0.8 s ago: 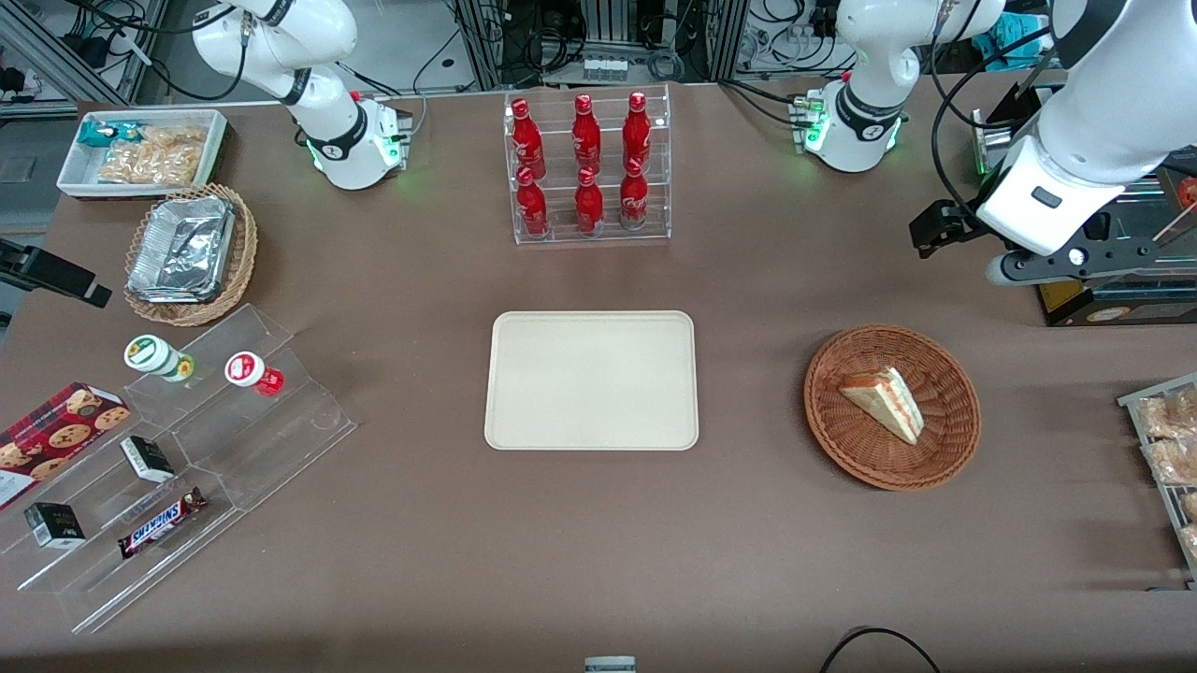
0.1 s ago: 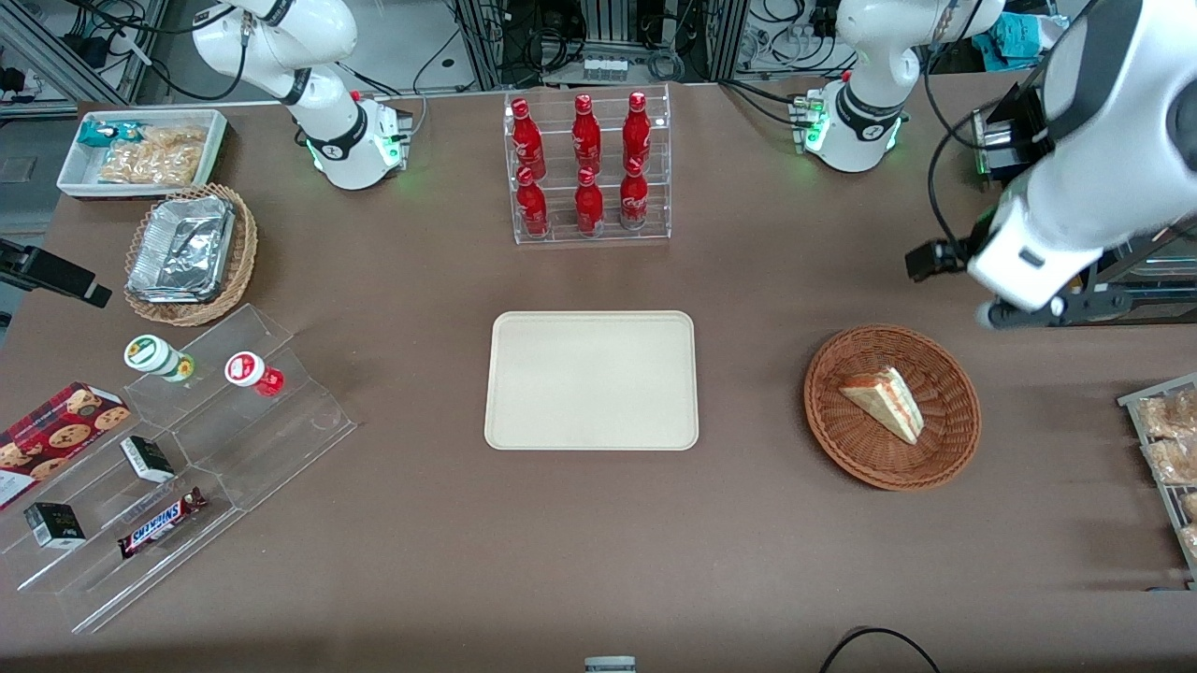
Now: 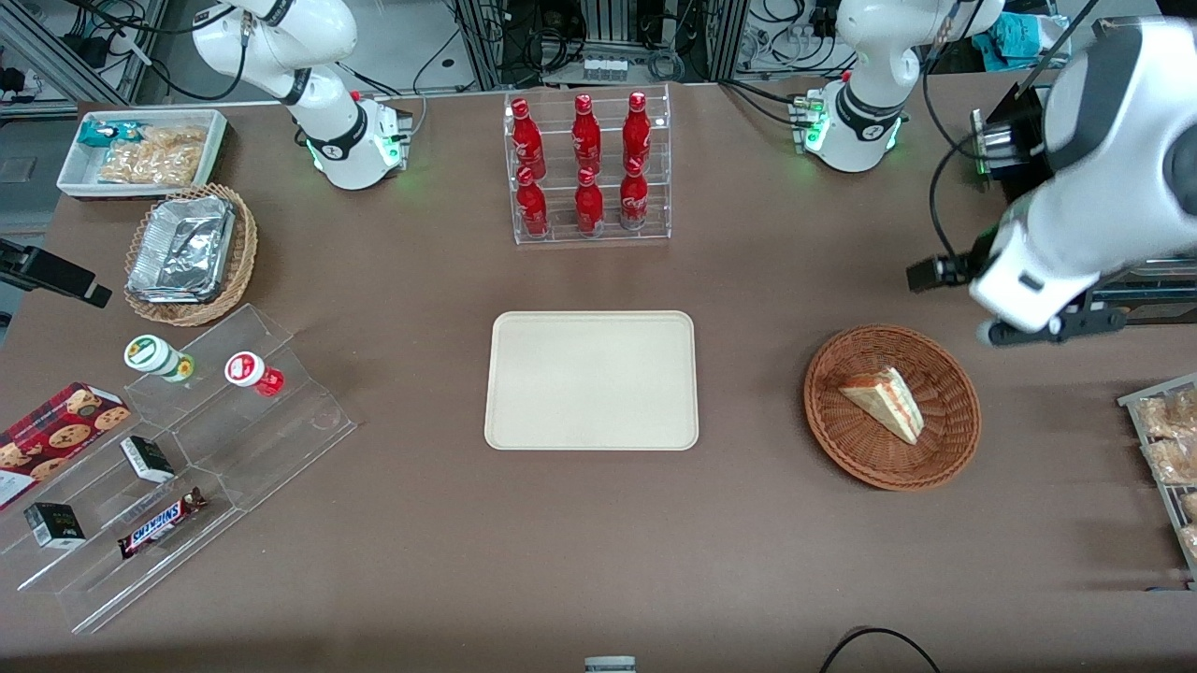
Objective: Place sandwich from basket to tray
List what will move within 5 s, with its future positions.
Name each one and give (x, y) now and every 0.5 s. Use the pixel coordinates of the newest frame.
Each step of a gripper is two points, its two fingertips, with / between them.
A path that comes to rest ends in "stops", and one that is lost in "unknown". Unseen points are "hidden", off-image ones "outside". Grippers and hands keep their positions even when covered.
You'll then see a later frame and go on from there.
triangular sandwich: (886, 402) (886, 402) (886, 402) (886, 402) (886, 402) (886, 405) (835, 409) (720, 409) (618, 400) (594, 398) (593, 398)
gripper: (919, 286)/(990, 275) (883, 383)/(933, 355) (867, 414)/(905, 378) (868, 409)/(906, 374) (872, 405)/(909, 370) (869, 403)/(886, 384) (856, 411)/(868, 399) (706, 379)/(719, 376) (607, 377)/(617, 377) (586, 380)/(610, 380) (579, 402)/(633, 404)

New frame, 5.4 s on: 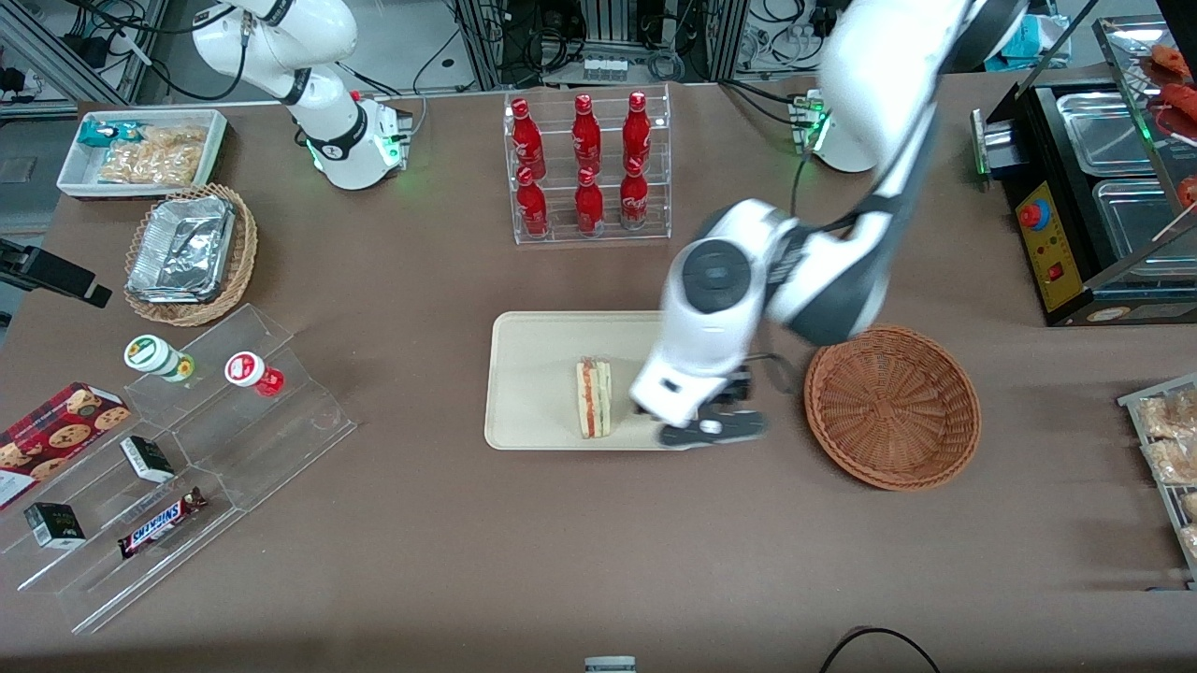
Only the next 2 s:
gripper: (656, 415)/(716, 407) (864, 386)/(935, 383) (960, 346)/(1033, 338) (954, 274)/(1033, 268) (940, 240)/(1020, 235)

